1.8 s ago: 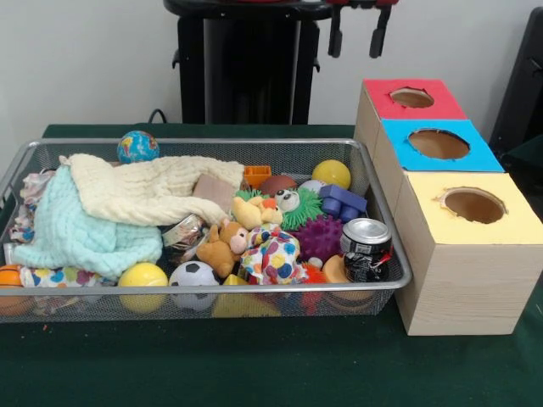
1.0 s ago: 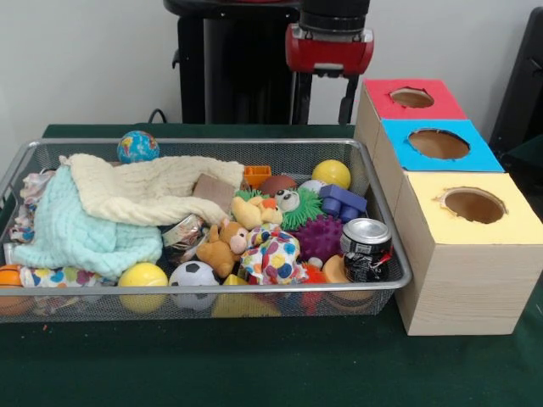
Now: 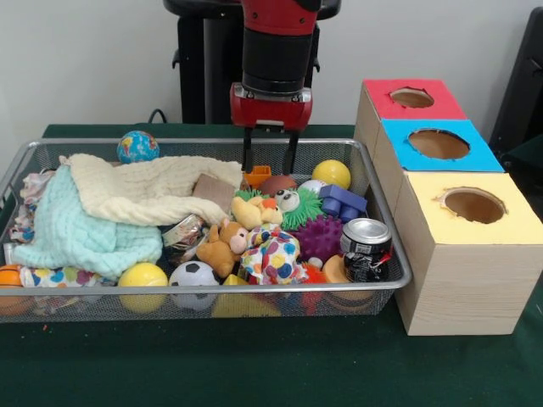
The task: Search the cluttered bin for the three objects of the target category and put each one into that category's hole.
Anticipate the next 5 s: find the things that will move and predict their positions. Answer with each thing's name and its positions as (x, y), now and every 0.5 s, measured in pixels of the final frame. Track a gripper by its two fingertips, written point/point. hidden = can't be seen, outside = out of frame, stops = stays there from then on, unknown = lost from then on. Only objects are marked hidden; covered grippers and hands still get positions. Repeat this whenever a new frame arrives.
cream cloth: (153, 189) (153, 189) (153, 189) (153, 189) (153, 189) (152, 189) (151, 189) (158, 183) (164, 178) (159, 181) (153, 187)
gripper: (279, 173)/(250, 172) (274, 180)/(245, 179) (261, 181)/(232, 180) (243, 182)/(212, 180) (218, 190)/(186, 187) (172, 205)/(139, 201) (134, 210)/(102, 207) (119, 184)/(88, 180) (116, 156)/(86, 153) (112, 177)/(85, 176) (106, 208)/(84, 208)

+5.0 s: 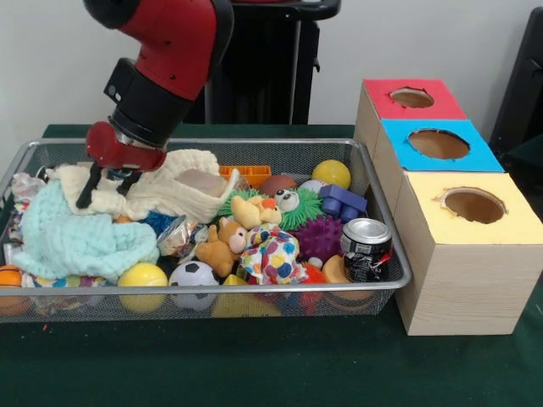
cream cloth: (153, 187) (143, 192) (139, 193) (144, 193) (165, 188) (185, 187) (211, 185) (231, 182) (263, 179) (294, 170) (305, 159)
light blue cloth: (81, 237) (79, 240) (75, 239) (74, 237) (88, 233) (101, 227) (117, 215) (136, 205) (181, 192) (224, 178) (237, 170)
crushed clear plastic bottle: hidden hidden hidden hidden hidden hidden hidden (142, 261) (135, 259) (130, 256) (130, 256)
yellow plush duck: (256, 212) (256, 212) (256, 212) (256, 212) (260, 210) (260, 212) (263, 216) (267, 217) (266, 217) (270, 210) (275, 201)
gripper: (106, 208)/(84, 208) (86, 224)/(84, 224) (62, 235)/(62, 235) (90, 222)/(90, 222) (128, 215)/(128, 215) (150, 200)/(150, 200) (197, 191)/(197, 191) (225, 180)/(225, 179) (274, 172)/(274, 172) (328, 157)/(328, 157) (337, 150)/(337, 150)

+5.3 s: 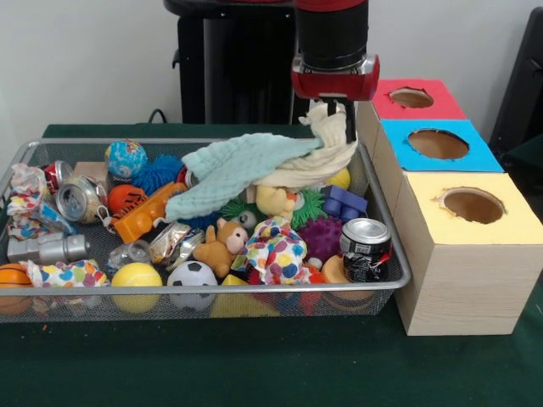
cream cloth: (307, 154) (322, 130) (315, 132) (294, 146) (289, 159) (284, 161) (268, 164) (248, 167) (236, 162) stops
light blue cloth: (238, 170) (253, 165) (250, 172) (238, 181) (238, 185) (236, 184) (226, 189) (222, 199) (217, 199) stops
yellow plush duck: (276, 199) (283, 192) (280, 194) (273, 200) (262, 211) (261, 211) (258, 214) (256, 219) stops
gripper: (340, 136)/(340, 136) (347, 97)/(346, 97) (317, 115)/(317, 115) (278, 133)/(278, 133) (284, 154)/(256, 153) (270, 156)/(242, 155) (251, 165)/(222, 165) (230, 170)/(199, 169) (210, 168)/(177, 168) (197, 172)/(161, 172) (183, 185)/(146, 185)

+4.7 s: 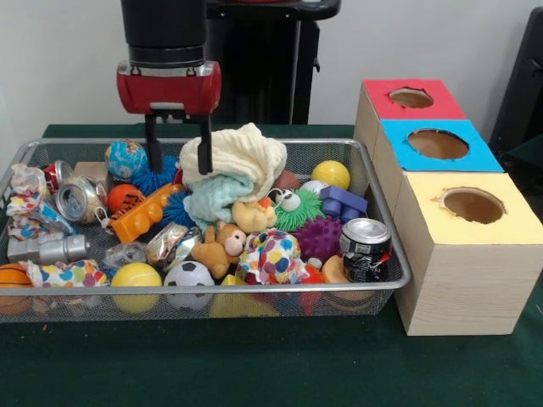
gripper: (197, 172)/(161, 172) (182, 186)/(146, 185) (164, 213)/(127, 212) (158, 229)/(122, 228) (137, 237)/(101, 237) (127, 244)/(92, 244) (135, 250)/(102, 250) (138, 252)/(105, 252) (137, 252)/(104, 252) (139, 253)/(106, 254) (139, 267)/(106, 268)

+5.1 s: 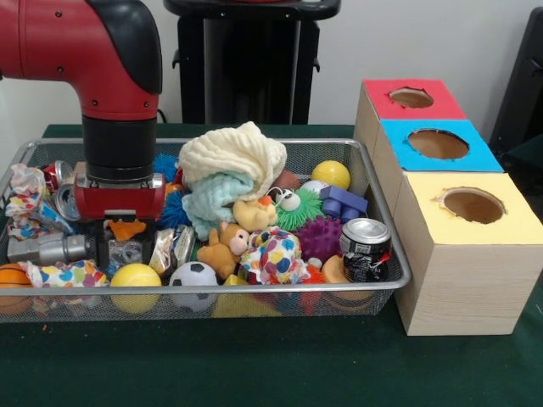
crushed clear plastic bottle: (123, 254) (115, 255) (114, 255) (124, 254) (125, 254) (126, 253) (115, 255) (111, 255) (116, 255) (118, 254) (122, 254)
gripper: (139, 268)/(106, 269) (135, 269)/(135, 269) (136, 269)/(136, 269) (140, 268)/(107, 269) (140, 268)/(106, 269) (142, 263)/(109, 264) (128, 263)/(127, 263) (132, 264)/(132, 264) (145, 265)/(112, 265) (144, 263)/(111, 263) (142, 251)/(110, 250)

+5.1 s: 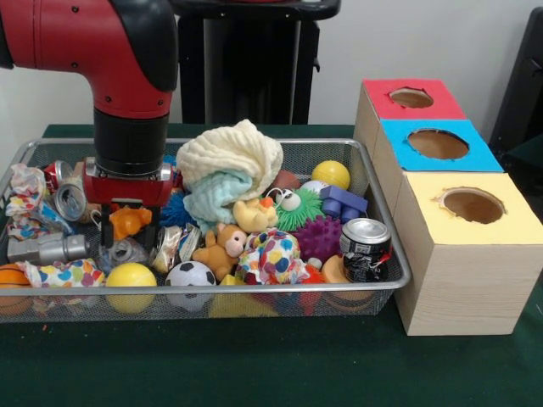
gripper: (142, 250)/(110, 250) (142, 245)/(110, 244) (144, 244)/(112, 243) (144, 244)/(113, 244) (144, 247)/(113, 247) (145, 251)/(114, 251) (146, 250)/(114, 250) (136, 251)/(123, 251) (135, 251)/(126, 251) (130, 249)/(130, 249) (145, 250)/(113, 250)

